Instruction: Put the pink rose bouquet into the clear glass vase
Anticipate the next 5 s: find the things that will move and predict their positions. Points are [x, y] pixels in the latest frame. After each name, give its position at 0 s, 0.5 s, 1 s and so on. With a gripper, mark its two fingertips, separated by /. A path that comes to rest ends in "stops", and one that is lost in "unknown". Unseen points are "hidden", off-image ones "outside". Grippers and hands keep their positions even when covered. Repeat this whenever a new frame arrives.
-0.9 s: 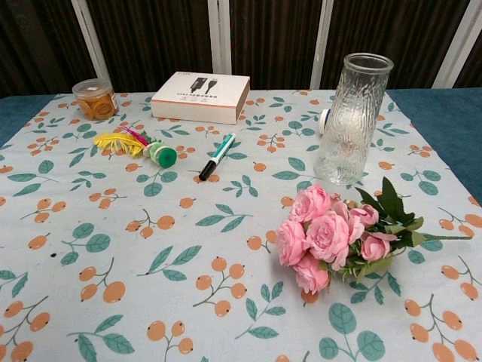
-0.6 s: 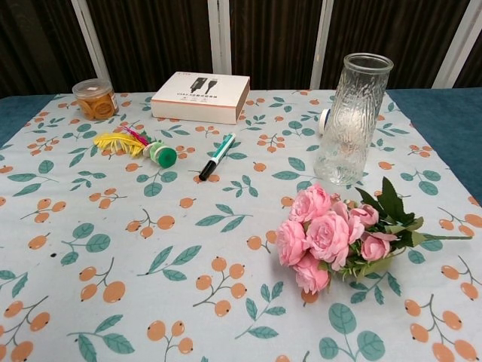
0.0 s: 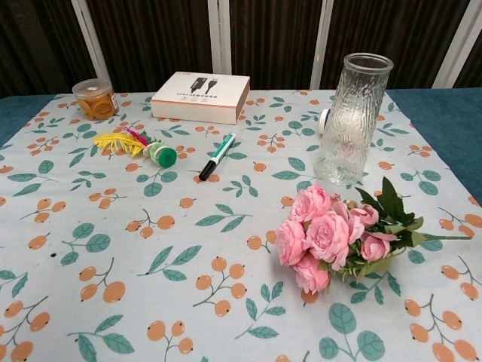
pink rose bouquet: [351, 236] [351, 236] [351, 236] [350, 242] [354, 243] [396, 130] [437, 17] hidden [385, 6] [380, 9] [372, 22]
gripper with orange fingertips: outside [405, 157]/[459, 259] [355, 179]/[399, 275] [325, 192]/[361, 284] [322, 206]/[347, 273] [360, 107]/[380, 149] [399, 3]/[419, 29] outside outside outside outside

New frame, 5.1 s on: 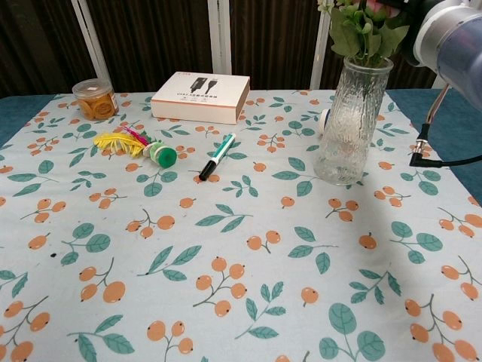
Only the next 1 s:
gripper with orange fingertips: outside [357, 0]/[352, 1] [353, 5]/[344, 16]

